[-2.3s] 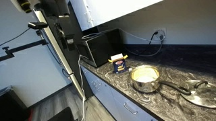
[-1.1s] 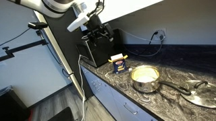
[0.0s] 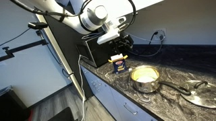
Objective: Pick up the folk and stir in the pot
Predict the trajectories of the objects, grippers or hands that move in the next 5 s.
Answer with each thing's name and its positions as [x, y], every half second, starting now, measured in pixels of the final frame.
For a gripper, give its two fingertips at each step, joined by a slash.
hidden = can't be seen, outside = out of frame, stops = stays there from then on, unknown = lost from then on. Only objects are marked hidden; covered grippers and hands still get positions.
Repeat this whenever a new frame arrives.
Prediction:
metal fork: [130, 70] [130, 70] [130, 70] [130, 70] [130, 70] [130, 70] [129, 69] [128, 66] [128, 62] [128, 62] [137, 61]
gripper: [132, 50]/[120, 54] [134, 61]/[122, 63] [131, 68]/[120, 71] [132, 71]/[122, 73] [133, 72]/[123, 74] [134, 73]/[124, 76] [132, 75]/[126, 76] [129, 74]/[128, 75] [129, 64]/[128, 64] [129, 57]/[128, 57] [138, 57]/[137, 58]

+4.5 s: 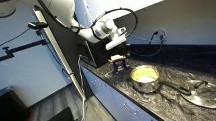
metal fork: [128, 62] [136, 61] [144, 63] [145, 68] [147, 73] [146, 77] stops
gripper: [129, 57]/[128, 58] [137, 57]/[136, 58] [145, 62]/[144, 63] [150, 71]/[149, 72] [150, 73]/[149, 74] [151, 71]/[146, 76] [149, 68]/[138, 76] [150, 73]/[136, 78] [152, 76]/[142, 79] [155, 77]/[145, 79] [152, 79]/[149, 80]

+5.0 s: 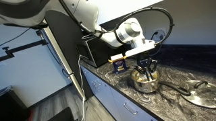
metal fork: [146, 79] [146, 78] [146, 78] [146, 78] [146, 79] [148, 79] [147, 76] [142, 75] [142, 77] [148, 78] [151, 76]
gripper: [152, 79]/[149, 80] [150, 78]/[149, 78] [150, 74]/[146, 75] [156, 76]/[143, 78] [156, 78]/[145, 80] [152, 80]/[149, 81] [150, 75]/[148, 76] [144, 74]/[142, 74] [141, 77]/[139, 78] [149, 79]/[146, 80] [154, 76]/[151, 76]

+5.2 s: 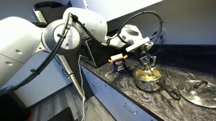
metal fork: [151, 75] [147, 73] [144, 75] [145, 76] [149, 76] [148, 75] stops
gripper: [153, 75]/[150, 76] [149, 74]/[147, 75] [146, 75]/[144, 76] [145, 75]/[142, 75] [151, 76]/[146, 77] [158, 70]/[146, 72] [159, 64]/[146, 68] [156, 60]/[144, 65] [150, 57]/[138, 62] [143, 57]/[131, 61] [136, 58]/[124, 62]

